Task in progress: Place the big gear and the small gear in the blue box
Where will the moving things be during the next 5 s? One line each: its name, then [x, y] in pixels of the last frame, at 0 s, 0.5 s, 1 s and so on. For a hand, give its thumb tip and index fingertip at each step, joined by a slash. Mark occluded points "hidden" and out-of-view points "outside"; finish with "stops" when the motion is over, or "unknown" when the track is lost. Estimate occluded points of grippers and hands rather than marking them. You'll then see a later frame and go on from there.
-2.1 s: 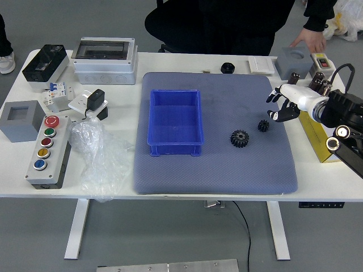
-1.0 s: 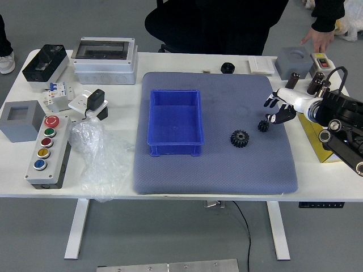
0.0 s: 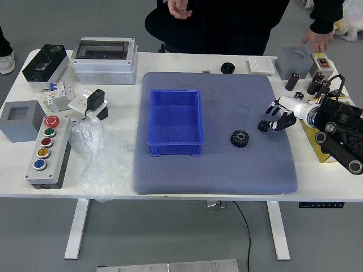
human hand on the right: [301, 44]/[314, 54] [292, 47]/[308, 56] [289, 48]/[306, 56] stops

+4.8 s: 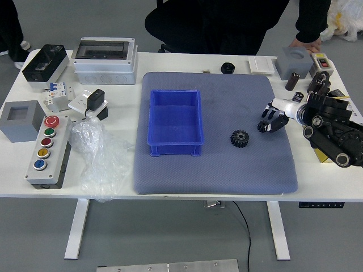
small black gear: [263, 126] [263, 126] [263, 126] [263, 126] [263, 126] [263, 126] [263, 127] [266, 118] [258, 101] [231, 91] [182, 104]
white and black robot hand: [265, 128]/[263, 117] [265, 128]/[263, 117] [267, 128]/[263, 116] [264, 129]/[261, 118] [263, 131]/[260, 121] [263, 130]/[261, 121] [264, 130]/[262, 121] [267, 123]/[264, 114] [261, 108]/[256, 95] [234, 99]/[228, 84] [186, 113]/[179, 97]

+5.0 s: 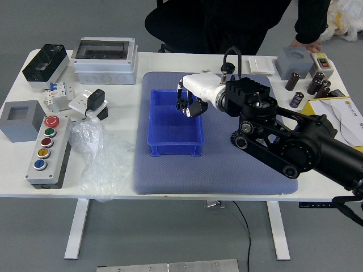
small black gear: [182, 104] [179, 116] [168, 140] stops
white and black robot hand: [186, 113]/[179, 97] [183, 122]/[176, 109] [175, 123]/[172, 97] [213, 118]/[213, 88] [235, 134]/[233, 108] [244, 142]/[238, 121] [249, 142]/[239, 124] [247, 143]/[235, 122] [245, 145]/[232, 122] [246, 147]/[233, 124] [246, 148]/[234, 126]
human hand on the left: outside outside outside outside outside outside outside outside outside [188, 30]/[183, 35] [108, 16]/[104, 19]

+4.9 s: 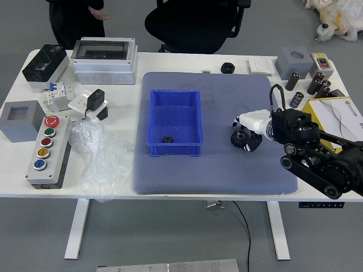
small black gear: [168, 140] [168, 140] [168, 140] [168, 140] [168, 140] [168, 140] [168, 140] [168, 140] [168, 140] [165, 142] [160, 144]
big black gear: [239, 138] [239, 138] [239, 140] [239, 134] [244, 125] [242, 114] [223, 105] [193, 106] [178, 107] [174, 127] [173, 136]
white and black robot hand: [246, 148]/[234, 126] [245, 148]/[235, 129] [244, 148]/[235, 130] [243, 142]/[237, 124] [248, 133]/[243, 115] [246, 123]/[240, 104] [228, 113]/[221, 95] [197, 114]/[191, 95] [182, 114]/[176, 96] [178, 117]/[174, 94] [180, 112]/[178, 82]
human hand on the left: [108, 16]/[104, 19] outside outside outside outside outside outside outside outside outside [30, 2]/[22, 11]

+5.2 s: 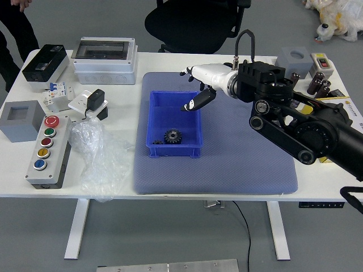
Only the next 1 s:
white and black robot hand: [183, 109]/[181, 74] [208, 90]/[212, 56] [257, 62]/[263, 41]
human hand on the left: [30, 2]/[22, 11] outside [93, 3]/[94, 10]

